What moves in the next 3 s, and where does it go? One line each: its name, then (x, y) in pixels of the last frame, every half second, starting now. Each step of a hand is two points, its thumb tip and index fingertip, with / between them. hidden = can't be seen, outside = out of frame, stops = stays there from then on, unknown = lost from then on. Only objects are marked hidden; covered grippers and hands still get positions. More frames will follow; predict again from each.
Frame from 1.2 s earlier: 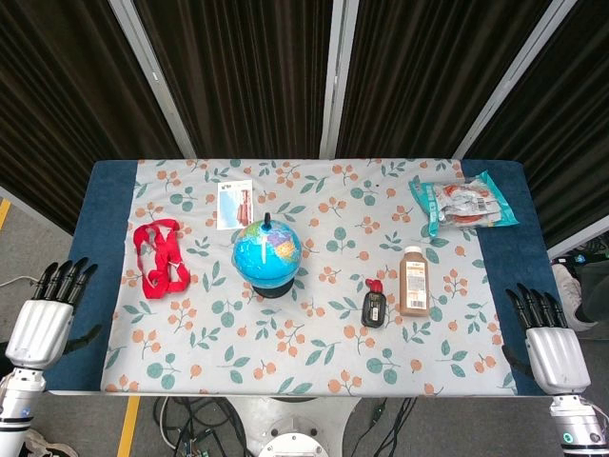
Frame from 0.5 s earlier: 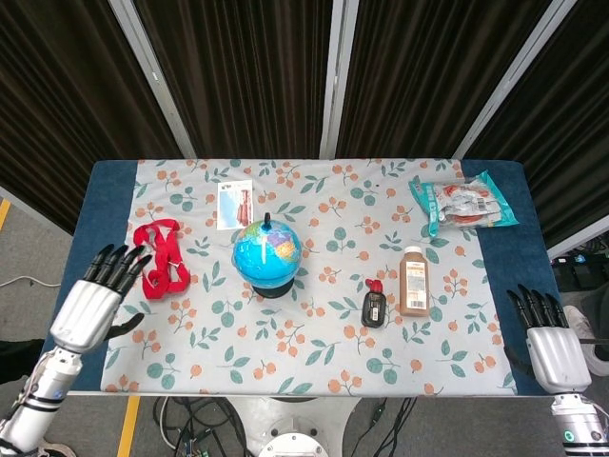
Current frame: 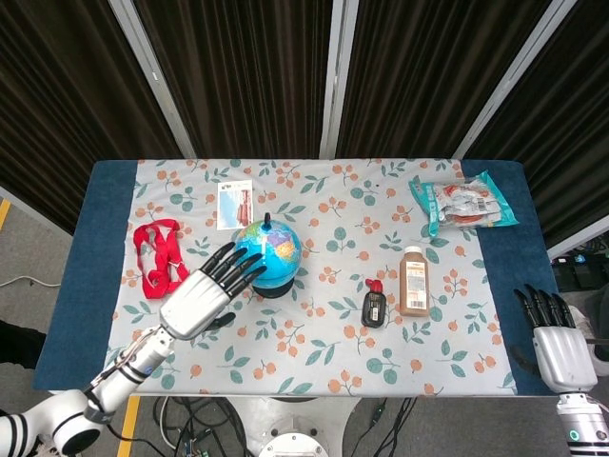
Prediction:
left robot hand: (234, 315)/(265, 268) (254, 315)/(291, 272) (246, 315)/(282, 272) (215, 311)/(245, 263) (197, 304)/(223, 253) (236, 308)/(269, 263) (250, 312)/(287, 271)

